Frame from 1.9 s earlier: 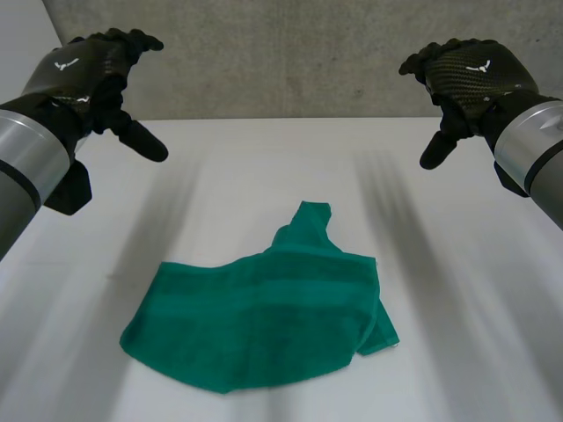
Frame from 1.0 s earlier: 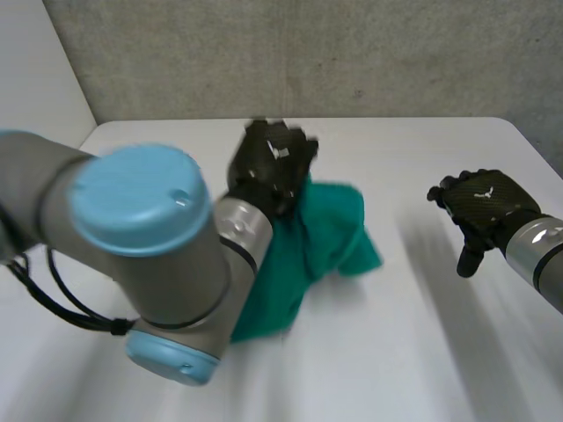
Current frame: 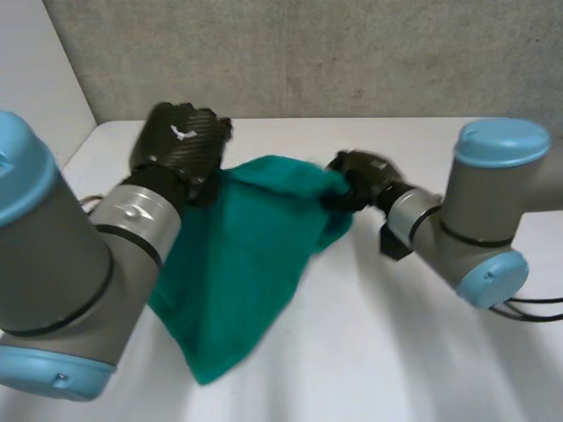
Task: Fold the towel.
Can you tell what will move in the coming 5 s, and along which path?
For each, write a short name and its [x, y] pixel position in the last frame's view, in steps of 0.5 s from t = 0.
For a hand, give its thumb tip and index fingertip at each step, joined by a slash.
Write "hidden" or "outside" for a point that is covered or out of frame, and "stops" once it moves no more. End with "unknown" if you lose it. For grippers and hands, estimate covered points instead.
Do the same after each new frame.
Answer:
green towel: [241, 250] [262, 231] [282, 212] [289, 224] [286, 237] stops
left hand: [216, 186]/[229, 141] [193, 192]/[200, 156] [170, 197]/[171, 171] [157, 243]/[158, 198] [188, 254]/[205, 193] [185, 259]/[203, 218] [183, 263]/[199, 228] [171, 253]/[184, 227] [158, 248]/[170, 226] [152, 247]/[164, 227] [149, 229]/[158, 210]
right hand: [326, 204]/[331, 173] [367, 196]/[369, 169] [407, 188]/[407, 165] [429, 228]/[423, 208] [428, 254]/[417, 232] [427, 261]/[413, 236] [428, 263]/[415, 239] [432, 265]/[418, 242] [459, 261]/[432, 219] [457, 268]/[420, 216] [400, 295]/[373, 266]

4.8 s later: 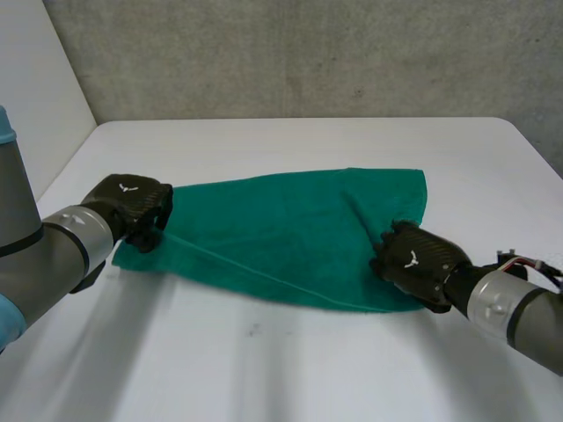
green towel: [287, 240] [293, 233] [298, 225] [289, 215] [267, 206] [299, 226] [328, 182] [308, 137] [307, 202] [312, 216] [322, 230]
left hand: [151, 244]/[162, 224] [145, 207]/[153, 188] [139, 171]/[144, 152] [133, 125]/[134, 105] [126, 97]/[124, 77] [127, 193]/[126, 173] [165, 227]/[169, 207] [135, 187]/[135, 170] [121, 193]/[122, 175] [122, 199]/[123, 180] [138, 202]/[139, 180]
right hand: [400, 288]/[375, 266] [399, 304]/[371, 266] [398, 319]/[367, 265] [382, 323]/[357, 263] [376, 288]/[365, 243] [481, 205]/[466, 181] [486, 222]/[463, 199] [437, 222]/[415, 186] [450, 252]/[443, 218] [467, 259]/[466, 227] [480, 237]/[472, 208]

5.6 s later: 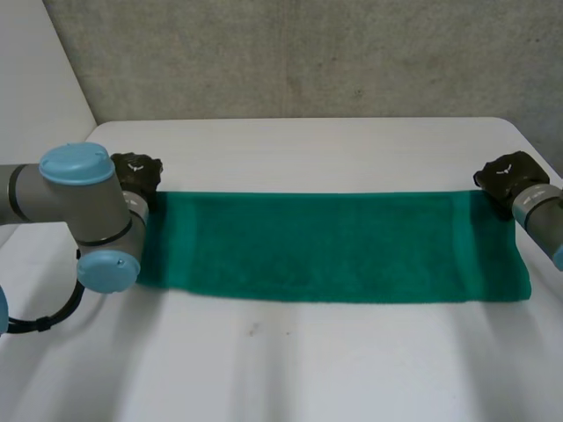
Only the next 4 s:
green towel: [334, 246] [337, 252] [344, 255] [367, 258] [383, 264] [367, 266] [352, 268] [333, 271] [313, 274]
left hand: [157, 206]/[158, 180] [168, 233]/[178, 179] [173, 254]/[189, 183] [170, 261]/[185, 187] [184, 260]/[199, 184] [223, 263]/[242, 188] [263, 266]/[285, 193] [263, 257]/[282, 178] [263, 248]/[279, 163]
right hand: [497, 211]/[480, 185] [504, 252]/[481, 202] [519, 276]/[501, 228] [525, 240]/[515, 214] [499, 205]/[485, 178] [471, 249]/[459, 223] [442, 294]/[434, 267] [393, 277]/[377, 227] [344, 261]/[321, 187]

